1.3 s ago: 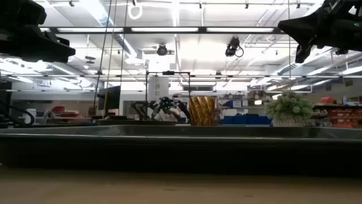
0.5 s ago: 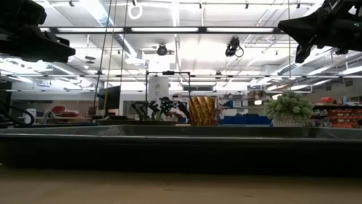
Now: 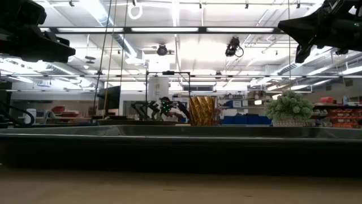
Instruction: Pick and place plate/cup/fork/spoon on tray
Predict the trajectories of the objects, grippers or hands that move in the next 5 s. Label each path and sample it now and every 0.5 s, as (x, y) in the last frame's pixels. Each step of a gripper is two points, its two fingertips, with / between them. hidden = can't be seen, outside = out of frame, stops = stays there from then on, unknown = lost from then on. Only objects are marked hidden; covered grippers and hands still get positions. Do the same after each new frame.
robot's left gripper: (73, 52)/(72, 52) (73, 52)/(72, 52) (73, 52)/(72, 52) (73, 52)/(72, 52) (73, 52)/(72, 52) (73, 52)/(73, 52) (80, 19)/(80, 18) (85, 15)/(84, 14) (100, 31)/(100, 31) (112, 33)/(113, 32) (122, 49)/(122, 49)
robot's right gripper: (280, 25)/(279, 26) (280, 25)/(279, 26) (280, 25)/(279, 26) (280, 25)/(279, 26) (280, 25)/(279, 26) (280, 25)/(279, 26) (280, 25)/(279, 26) (281, 19)/(281, 20) (282, 16)/(282, 17) (284, 4)/(284, 5) (269, 13)/(269, 14)

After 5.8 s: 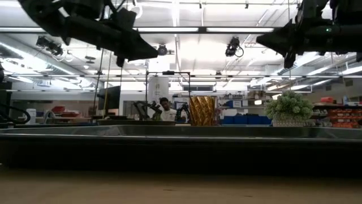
robot's left gripper: (158, 56)/(160, 54) (171, 74)/(174, 70) (187, 81)/(191, 77) (194, 79)/(197, 78) (203, 73)/(208, 71) (203, 75)/(208, 73) (198, 80)/(203, 78) (196, 96)/(204, 93) (190, 102)/(197, 101) (188, 108)/(192, 107) (192, 107)/(192, 107)
robot's right gripper: (257, 40)/(257, 40) (256, 48)/(256, 49) (256, 58)/(256, 59) (256, 59)/(256, 59) (256, 59)/(256, 59) (256, 59)/(256, 59) (256, 59)/(256, 59) (255, 60)/(255, 60) (255, 55)/(255, 55) stops

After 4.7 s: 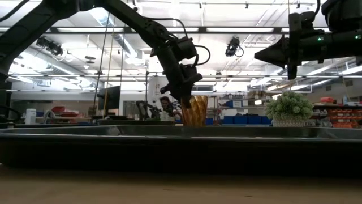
amber faceted cup: (194, 112) (208, 103) (222, 95) (249, 75) (269, 100) (271, 103) (271, 103) (271, 103) (271, 103) (275, 105) (281, 107)
robot's left gripper: (189, 107)/(191, 107) (194, 105)/(195, 105) (218, 87)/(219, 86) (245, 69)/(246, 68) (261, 89)/(262, 88) (264, 86)/(269, 84) (258, 59)/(262, 57) (240, 59)/(229, 63) (255, 109)/(247, 117) (260, 103)/(258, 109) (267, 95)/(267, 100)
robot's right gripper: (255, 54)/(255, 55) (255, 54)/(255, 55) (258, 48)/(258, 48) (266, 44)/(266, 44) (266, 42)/(266, 42) (266, 42)/(266, 42) (266, 43)/(266, 43) (266, 44)/(266, 44) (266, 44)/(266, 44) (266, 43)/(266, 43) (267, 38)/(267, 39)

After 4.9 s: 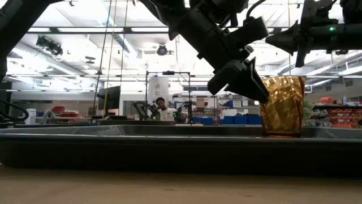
dark round plate: (136, 124) (136, 124) (136, 124) (136, 124) (136, 124) (136, 124) (136, 124) (139, 123) (143, 121) (149, 117) (161, 107)
gray metal tray: (189, 149) (189, 149) (189, 149) (189, 149) (189, 149) (189, 149) (189, 149) (188, 151) (186, 153) stops
robot's left gripper: (268, 95)/(267, 100) (249, 90)/(248, 94) (196, 78)/(196, 79) (157, 95)/(158, 95) (119, 112)/(125, 111) (99, 118)/(107, 118) (94, 123)/(101, 124) (100, 123)/(103, 124) (112, 120)/(113, 120) (123, 112)/(123, 112) (134, 97)/(134, 97)
robot's right gripper: (267, 39)/(267, 39) (267, 33)/(267, 34) (268, 31)/(268, 31) (267, 32)/(267, 32) (265, 35)/(265, 36) (264, 37)/(264, 38) (264, 36)/(264, 36) (264, 33)/(264, 33) stops

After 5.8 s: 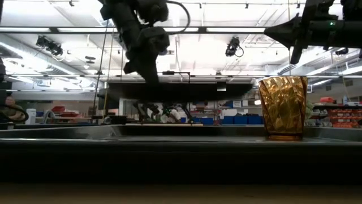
dark round plate: (179, 92) (202, 106) (225, 120) (234, 125) (234, 125) (234, 125) (265, 125) (313, 126) (322, 126) stops
robot's left gripper: (157, 86)/(158, 86) (176, 106)/(176, 106) (184, 110)/(188, 108) (154, 84)/(155, 85) (114, 75)/(116, 76) (119, 117)/(120, 117) (146, 138)/(147, 138) (190, 124)/(192, 124) (100, 111)/(101, 111) outside outside
robot's right gripper: (265, 30)/(265, 31) (266, 26)/(266, 26) (266, 27)/(266, 27) (266, 28)/(266, 28) (267, 25)/(267, 25) (270, 19)/(269, 19) (271, 18)/(271, 19) (273, 15)/(273, 15) (274, 14)/(274, 14) (275, 12)/(274, 13) (277, 5)/(277, 5)

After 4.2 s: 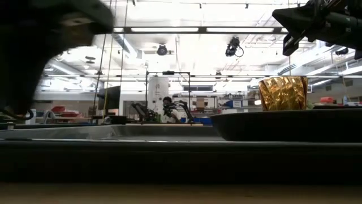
pale pink fork: hidden hidden hidden hidden hidden hidden hidden hidden hidden (11, 127) (21, 98)
robot's left gripper: (16, 114)/(18, 114) outside outside outside outside outside outside outside outside outside (10, 100)/(13, 99)
robot's right gripper: (274, 14)/(274, 15) (276, 7)/(276, 7) (279, 3)/(279, 4) (281, 3)/(280, 3) (280, 3)/(280, 4) (279, 6)/(278, 6) (280, 5)/(279, 5) stops

